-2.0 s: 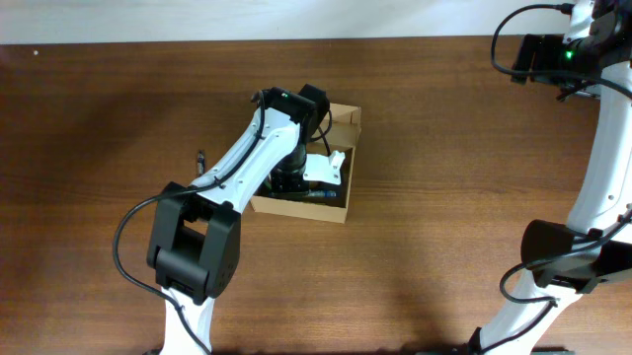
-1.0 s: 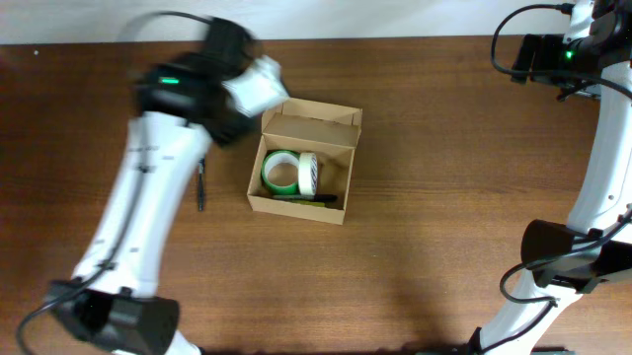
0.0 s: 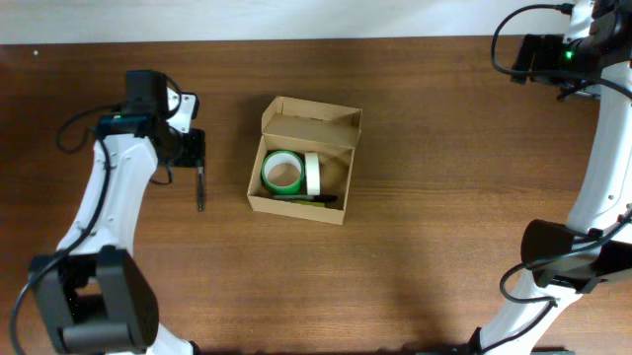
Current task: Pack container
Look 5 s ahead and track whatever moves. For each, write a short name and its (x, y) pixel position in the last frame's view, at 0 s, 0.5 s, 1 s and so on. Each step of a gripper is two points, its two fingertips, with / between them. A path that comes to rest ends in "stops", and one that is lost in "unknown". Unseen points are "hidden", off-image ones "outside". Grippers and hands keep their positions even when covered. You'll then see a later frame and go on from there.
dark pen: (200, 180) (200, 180) (200, 180) (194, 153) (196, 118) hidden (296, 192) (301, 197) stops
robot's left gripper: (186, 153)/(197, 153) (193, 173)/(208, 173) (203, 180)/(205, 180) (201, 169)/(201, 169) (232, 105)/(232, 105) (299, 162)/(299, 162) (300, 192)/(300, 192) (303, 190)/(302, 203) (307, 153)/(311, 174) (181, 53)/(212, 72) (163, 120)/(163, 120)
robot's right gripper: (515, 72)/(571, 84) (515, 72)/(571, 84) (515, 72)/(571, 84) (515, 72)/(571, 84) (515, 72)/(571, 84) (515, 72)/(571, 84) (515, 72)/(571, 84) (515, 72)/(571, 84) (515, 72)/(571, 84) (512, 57)/(565, 69) (510, 83)/(510, 83)

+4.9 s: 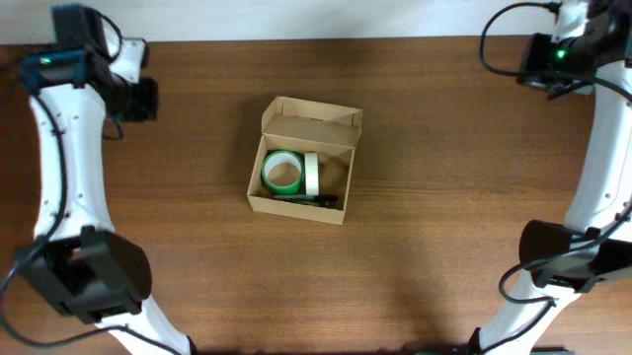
dark pen: (302, 200) (302, 200) (314, 200) (323, 199) (323, 199) (323, 199) (322, 198) (321, 196) (320, 195) (320, 195) hidden
cardboard box with lid: (305, 161) (305, 161) (314, 159) (321, 158) (321, 158) (321, 156) (324, 148) (326, 140) (329, 140) (329, 150) (326, 170)
green tape roll: (282, 172) (282, 172) (293, 174) (301, 176) (301, 176) (301, 175) (302, 173) (303, 171) (306, 169) (306, 169) hidden
cream masking tape roll: (312, 174) (312, 174) (329, 169) (343, 165) (343, 165) (343, 165) (345, 166) (347, 167) (349, 169) (349, 169) hidden
grey marker with black cap: (305, 198) (305, 198) (317, 197) (327, 195) (327, 195) (327, 195) (326, 195) (326, 194) (326, 193) (326, 193) hidden
robot's left gripper: (148, 108)/(148, 108) (218, 173)/(218, 173) (271, 192)/(271, 192) (244, 165)/(244, 165) (257, 164)/(257, 164) (273, 145)/(273, 145) (277, 121)/(277, 121) (280, 99)/(280, 99) (292, 98)/(292, 98) (288, 95)/(288, 95) (284, 133)/(284, 133)
robot's right gripper: (522, 76)/(522, 76) (471, 104)/(471, 104) (469, 102)/(469, 102) (451, 112)/(452, 112) (417, 118)/(417, 118) (375, 131)/(376, 131) (359, 123)/(359, 123) (369, 112)/(369, 112) (372, 107)/(372, 107) (372, 101)/(372, 101) (372, 122)/(373, 122)

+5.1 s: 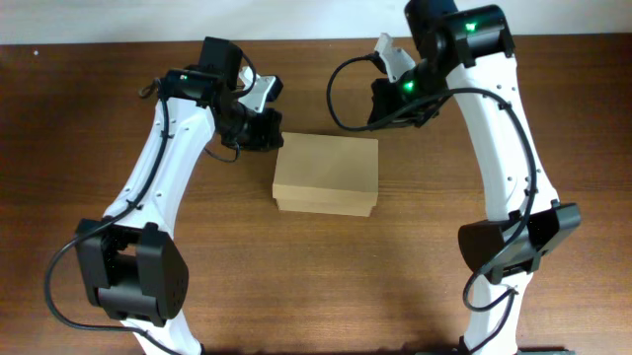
robot's left gripper: (282, 142)/(282, 142) (280, 155)/(280, 155) (282, 175)/(282, 175) (282, 174)/(283, 174) (228, 95)/(237, 97) (134, 106)/(148, 108) (116, 223)/(182, 225) (124, 222)/(188, 225) stops
robot's right gripper: (372, 127)/(372, 127) (379, 159)/(379, 159) (358, 179)/(358, 179) (359, 183)/(359, 183) (449, 75)/(449, 75) (525, 120)/(525, 120) (527, 240)/(603, 242) (528, 235)/(608, 239) (529, 234)/(609, 239) (507, 219)/(572, 230) (464, 228)/(515, 236)

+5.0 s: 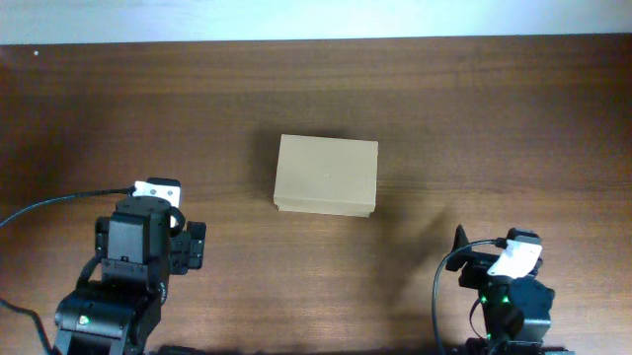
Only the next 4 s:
robot's left gripper: (124, 222)/(187, 226) (124, 222)/(188, 226) (124, 222)/(188, 226) (69, 178)/(144, 160) (96, 218)/(160, 199) (116, 227)/(174, 210) (116, 234)/(172, 218) stops

